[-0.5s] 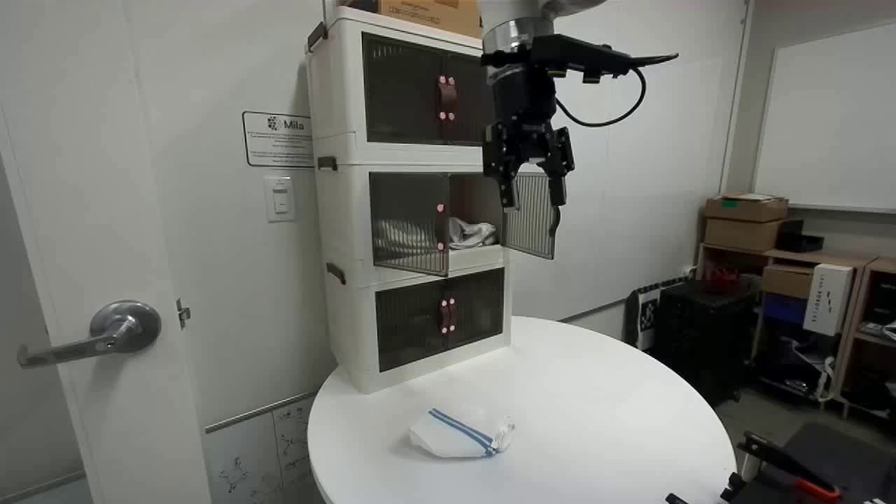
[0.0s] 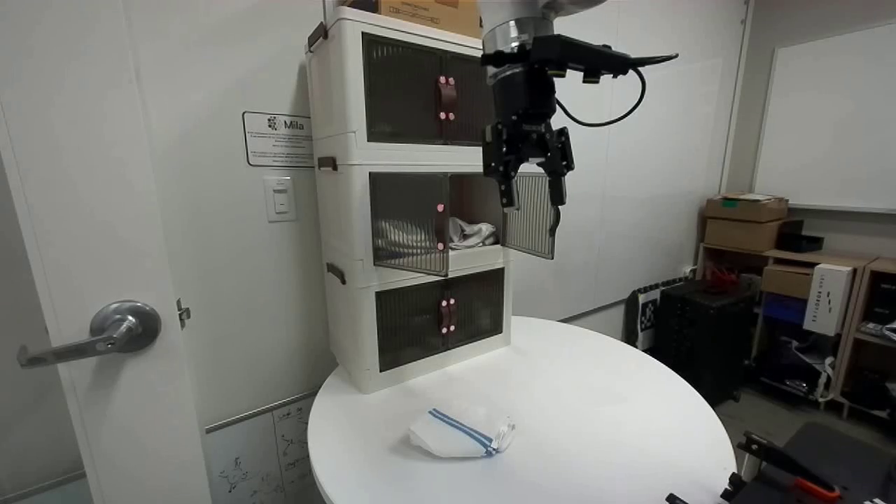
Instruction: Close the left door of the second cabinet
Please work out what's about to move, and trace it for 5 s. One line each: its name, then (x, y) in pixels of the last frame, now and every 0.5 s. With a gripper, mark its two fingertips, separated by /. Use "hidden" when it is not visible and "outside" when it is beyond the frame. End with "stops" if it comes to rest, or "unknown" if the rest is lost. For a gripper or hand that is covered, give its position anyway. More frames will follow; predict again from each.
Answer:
gripper: (557, 206)/(514, 213) (538, 204)/(495, 213) (510, 179)/(470, 187) (483, 167)/(450, 174) (471, 172)/(443, 183) (465, 172)/(438, 186) (473, 167)/(442, 183) (486, 167)/(446, 180) (489, 167)/(446, 177) (466, 179)/(419, 184) (446, 197)/(404, 199)

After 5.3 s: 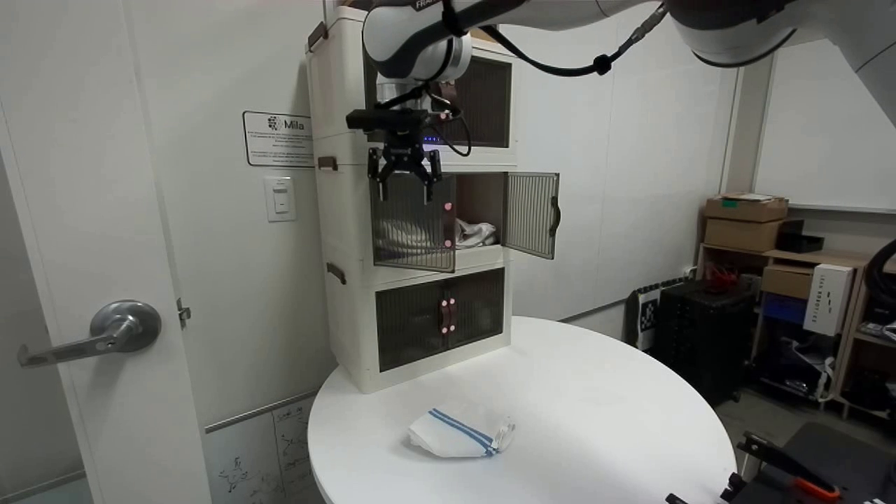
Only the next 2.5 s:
gripper: (427, 204)/(388, 201) (436, 197)/(398, 196) (445, 191)/(408, 194) (440, 185)/(399, 186) (489, 170)/(447, 174) (550, 167)/(512, 174)

